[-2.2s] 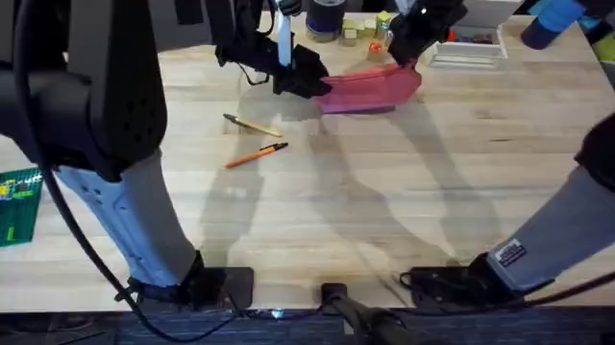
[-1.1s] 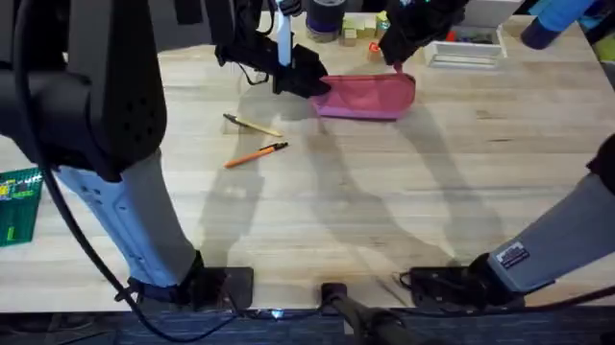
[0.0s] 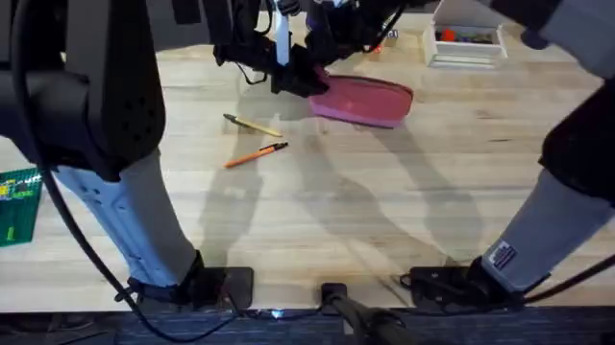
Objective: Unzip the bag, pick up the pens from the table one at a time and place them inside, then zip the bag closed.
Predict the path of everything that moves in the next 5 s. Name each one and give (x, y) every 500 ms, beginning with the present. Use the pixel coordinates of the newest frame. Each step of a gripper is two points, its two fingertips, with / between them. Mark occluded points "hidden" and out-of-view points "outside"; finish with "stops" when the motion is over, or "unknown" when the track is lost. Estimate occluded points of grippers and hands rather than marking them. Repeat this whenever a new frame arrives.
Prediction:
robot's left gripper: (330, 84)/(330, 84) (329, 83)/(329, 83) (330, 84)/(330, 84) (331, 67)/(333, 102) (309, 42)/(320, 76) (255, 32)/(278, 63) (253, 47)/(275, 80) stops
robot's right gripper: (313, 61)/(313, 61) (308, 58)/(308, 58) (329, 46)/(370, 46) (367, 34)/(415, 21) (362, 44)/(403, 20) (369, 55)/(385, 3) (372, 56)/(384, 3) (378, 46)/(378, 45) (369, 76)/(369, 76) (359, 80)/(359, 79) (355, 90)/(355, 90)

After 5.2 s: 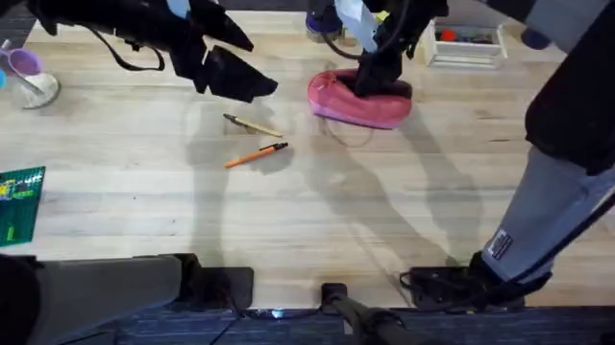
robot's left gripper: (253, 47)/(275, 80) (253, 47)/(275, 80) (253, 47)/(275, 80) (247, 51)/(268, 87) (227, 56)/(239, 104) (233, 62)/(234, 110) (239, 74)/(239, 118) (257, 90)/(252, 129) (265, 107)/(258, 141) (261, 111)/(255, 137) (259, 123)/(258, 127)
robot's right gripper: (354, 90)/(354, 90) (351, 103)/(355, 70) (350, 102)/(353, 69) (356, 73)/(364, 30) (369, 54)/(389, 9) (392, 51)/(419, 8) (394, 54)/(420, 12) (398, 56)/(427, 15) (415, 50)/(450, 2) stops

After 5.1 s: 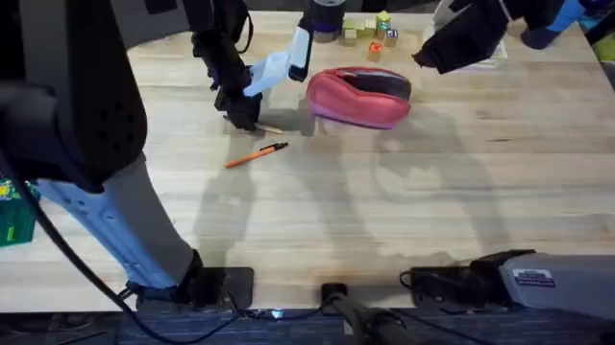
yellow pen: (253, 126) (253, 125) (268, 93) (321, 71) (362, 62) (386, 62) (381, 77) (362, 90) (357, 94) stops
robot's left gripper: (259, 124)/(259, 126) (259, 125)/(259, 125) (275, 91)/(275, 91) (327, 71)/(327, 71) (388, 52)/(388, 52) (397, 57)/(397, 57) (388, 77)/(388, 77) (363, 90)/(363, 90) (359, 74)/(366, 108) (359, 63)/(368, 99) (340, 51)/(351, 86)
robot's right gripper: (416, 51)/(451, 4) (423, 53)/(458, 3) (434, 66)/(476, 24) (484, 68)/(542, 13) (492, 74)/(552, 18) stops

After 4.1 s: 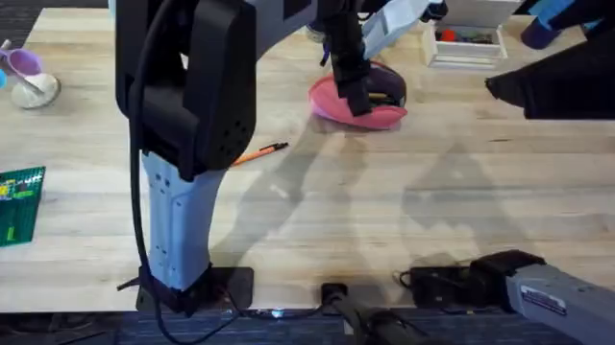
robot's left gripper: (358, 74)/(366, 108) (357, 57)/(367, 93) (336, 48)/(347, 84) (233, 16)/(257, 59) (197, 67)/(220, 110) (228, 98)/(240, 142) (236, 99)/(246, 144) (249, 125)/(257, 165) (247, 128)/(256, 167) (260, 144)/(266, 179) (260, 144)/(267, 179)

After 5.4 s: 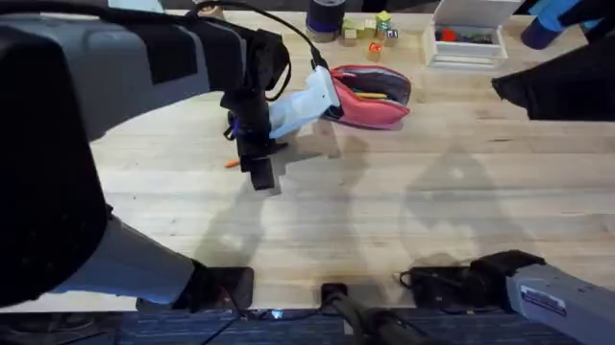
orange pen: (257, 154) (258, 161) (258, 161) (258, 157) (275, 91) (311, 53) (359, 35) (406, 63) (381, 88) (359, 88) (356, 89)
robot's left gripper: (259, 146)/(266, 181) (261, 161)/(261, 164) (262, 163)/(262, 163) (260, 157)/(260, 157) (269, 92)/(269, 92) (323, 42)/(323, 42) (362, 36)/(362, 37) (407, 64)/(407, 64) (381, 89)/(381, 89) (356, 82)/(356, 82) (354, 61)/(357, 102)
robot's right gripper: (498, 75)/(562, 14) (498, 75)/(562, 14) (498, 75)/(562, 14) (498, 75)/(562, 14) (498, 75)/(562, 14) (498, 75)/(562, 14) (501, 75)/(566, 13) (518, 76)/(592, 9) stops

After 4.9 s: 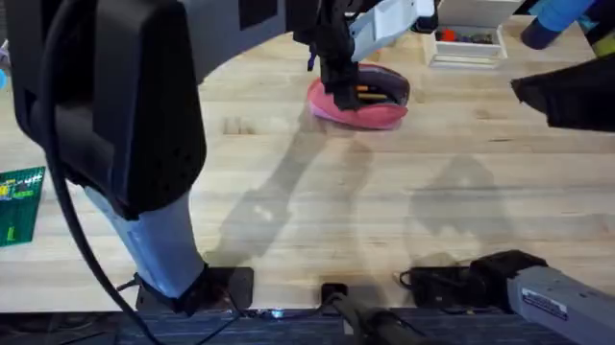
robot's left gripper: (354, 66)/(357, 97) (354, 62)/(357, 102) (353, 44)/(357, 89) (309, 13)/(323, 58) (276, 25)/(284, 69) (249, 20)/(256, 65) (254, 38)/(259, 77) (264, 47)/(266, 83) (266, 54)/(268, 87) stops
robot's right gripper: (518, 75)/(593, 9) (518, 75)/(593, 9) (519, 75)/(593, 9) (518, 75)/(593, 9) (500, 73)/(566, 12) (461, 49)/outside (445, 33)/outside (387, 36)/outside (326, 57)/(356, 15) (309, 63)/(334, 22) (304, 50)/(327, 4)

